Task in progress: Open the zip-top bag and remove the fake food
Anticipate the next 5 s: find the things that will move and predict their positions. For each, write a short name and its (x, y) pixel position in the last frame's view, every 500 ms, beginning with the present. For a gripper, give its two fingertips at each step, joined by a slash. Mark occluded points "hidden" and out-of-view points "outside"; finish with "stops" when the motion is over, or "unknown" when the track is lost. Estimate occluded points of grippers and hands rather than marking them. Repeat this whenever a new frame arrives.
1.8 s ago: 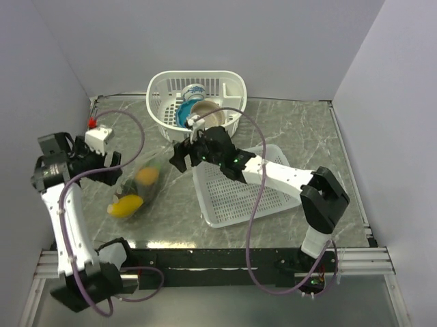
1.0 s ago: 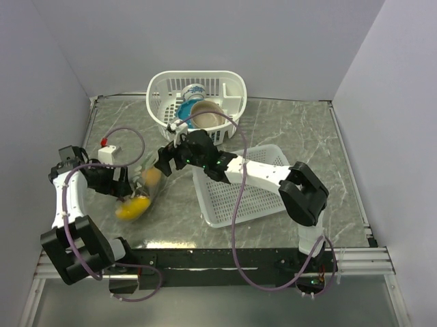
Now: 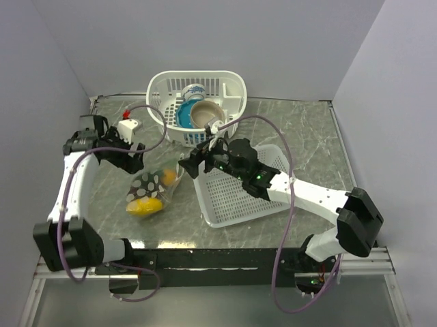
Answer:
fake orange: (168, 177) (169, 178) hidden hidden (171, 196) (172, 196) (172, 196) (172, 196) (175, 197) (183, 198) hidden
yellow fake mango: (145, 206) (146, 208) (151, 206) (146, 202) (141, 200) (141, 200) (143, 201) (143, 201) (148, 199) (156, 200) (155, 203)
green fake chili pepper: hidden hidden hidden hidden (166, 180) (166, 180) (166, 180) (166, 180) (169, 182) (174, 186) (172, 188)
light green fake gourd: (168, 166) hidden (168, 170) (172, 170) (175, 169) (175, 169) (175, 169) (175, 170) (174, 173) (173, 175) (171, 175)
dark green fake cucumber: (150, 181) (151, 181) (158, 180) (160, 178) (160, 176) (160, 176) (160, 176) (161, 176) (162, 177) (165, 177) (165, 177)
dark red fake grapes: (141, 189) (144, 189) (149, 189) (147, 187) (144, 185) (144, 185) (145, 185) (146, 185) (146, 183) (149, 184) (149, 186)
shallow white perforated basket: (245, 185) (245, 185) (246, 185) (248, 185) (249, 185) (249, 185) (250, 184) (251, 184) (254, 184) (260, 183) (264, 182)
robot's left gripper: (125, 155)/(143, 167) (110, 199)/(130, 203) (137, 193)/(149, 197) (135, 163)/(142, 167) (121, 179)/(137, 186) (116, 179)/(131, 183) (128, 183)/(133, 184) (127, 190)/(136, 193) (127, 178)/(127, 178) (126, 181)/(126, 181) (114, 182)/(114, 182)
robot's right gripper: (179, 161)/(196, 147) (156, 163)/(172, 147) (166, 197)/(180, 180) (164, 217)/(177, 199) (167, 218)/(181, 201) (166, 219)/(180, 202) (166, 218)/(181, 201) (168, 218)/(183, 202) (170, 218)/(186, 202) (172, 212)/(189, 200) (173, 195)/(193, 181)

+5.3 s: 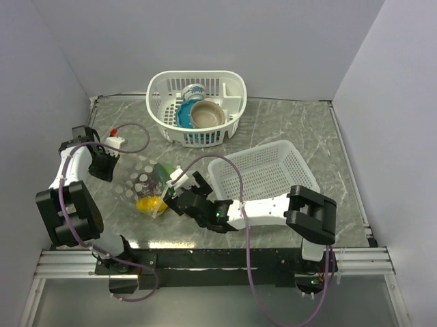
fake orange: hidden hidden hidden (201, 178) (238, 183) (250, 177) stops
yellow fake mango: (152, 204) (150, 205) (153, 206) (158, 206) (158, 206) (158, 206) (157, 206) (156, 206) (157, 206) (163, 203) (163, 203)
green fake chili pepper: (169, 189) (169, 190) (170, 191) (177, 191) (178, 191) (178, 191) hidden hidden (178, 191) (223, 157) (256, 174)
light green fake gourd: (169, 175) (169, 176) (168, 176) (173, 176) (173, 176) (173, 176) (172, 177) (171, 177) (174, 177) (186, 194) (187, 195)
robot's left gripper: (111, 180)/(111, 180) (110, 179)/(110, 179) (111, 182)/(111, 182) (114, 189)/(114, 189) stops
robot's right gripper: (177, 197)/(195, 181) (185, 210)/(203, 195) (184, 216)/(201, 202) (191, 185)/(214, 175) (250, 177)/(273, 179) (206, 186)/(228, 178) (180, 206)/(196, 190) (178, 201)/(192, 188) (189, 200)/(194, 195) (225, 172)/(233, 171) (238, 181)/(263, 179)

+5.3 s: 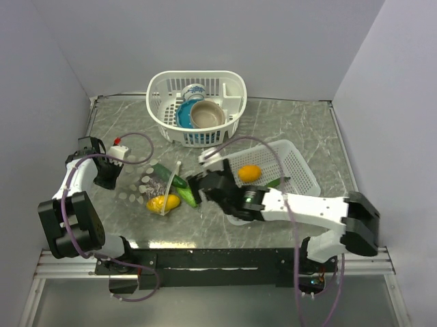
clear polka-dot zip-top bag: (148, 185) (148, 185) (148, 185) (148, 185) (148, 185) (148, 185) (148, 185) (147, 186) (151, 185) (157, 183) (160, 183)
green fake chili pepper: (273, 185) hidden (276, 195) hidden hidden (275, 201) hidden hidden (275, 200) hidden hidden
light green fake gourd: (187, 195) hidden (188, 183) (230, 164) (247, 183) (252, 199) (252, 199) (253, 199) (254, 200) (254, 198) hidden
dark green fake cucumber: (170, 176) (170, 176) (169, 176) (175, 179) (177, 180) (177, 180) hidden hidden (262, 171) (288, 180) (290, 178)
dark red fake grapes: (154, 185) (154, 185) (154, 185) (154, 185) (154, 185) (154, 185) (153, 185) (152, 186) (156, 184) (163, 181) (166, 178)
robot's left gripper: (114, 188)/(114, 188) (114, 188)/(114, 188) (113, 187)/(113, 187) (113, 187)/(113, 187) (113, 189)/(113, 189) (113, 189)/(113, 189) (113, 189)/(113, 189) (112, 190)/(112, 190) (121, 191)/(121, 191) (130, 186)/(130, 186) (135, 180)/(135, 180)
robot's right gripper: (195, 186)/(218, 175) (181, 204)/(196, 190) (191, 200)/(194, 197) (227, 166)/(235, 165) (213, 166)/(236, 162) (181, 188)/(194, 180) (177, 191)/(185, 186) (198, 184)/(206, 180) (248, 189)/(270, 189) (196, 191)/(218, 179) (172, 212)/(187, 194)

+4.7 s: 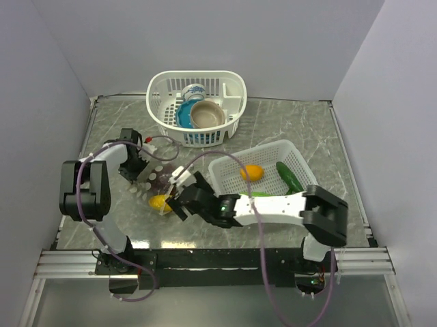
yellow fake mango: (165, 202) (164, 202) (165, 202) (182, 195) (242, 174) (260, 176) (273, 177) stops
dark red fake grapes: (164, 180) (167, 177) (167, 177) (165, 179) (169, 184) (169, 184) (169, 184) (169, 184) (167, 183) (171, 185) (190, 192)
robot's right gripper: (178, 204)/(196, 187) (163, 209)/(178, 191) (161, 211)/(176, 196) (178, 205)/(191, 194) (237, 181)/(253, 179) (224, 177)/(248, 173) (191, 198)/(203, 190) (170, 202)/(187, 187) (170, 197)/(182, 186) (185, 192)/(187, 191) (222, 180)/(225, 179)

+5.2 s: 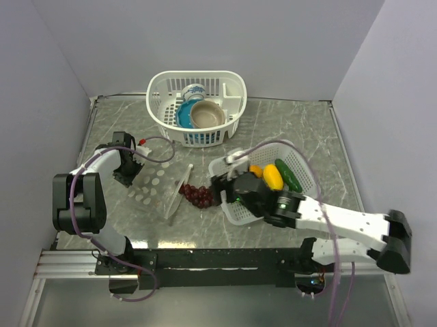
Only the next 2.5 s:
clear polka-dot zip-top bag: (158, 187) (158, 187) (159, 187) (159, 188) (160, 187) (169, 178)
dark red fake grapes: (198, 195) hidden hidden (213, 187) (242, 161) (259, 190)
robot's left gripper: (128, 186)/(128, 186) (128, 186)/(128, 186) (129, 186)/(129, 186) (129, 187)/(129, 187) (129, 187)/(129, 187) (128, 150)/(148, 159)
robot's right gripper: (209, 188)/(229, 177) (174, 202)/(190, 184) (190, 200)/(206, 185) (194, 191)/(197, 189) (234, 158)/(240, 157) (246, 167)/(270, 167)

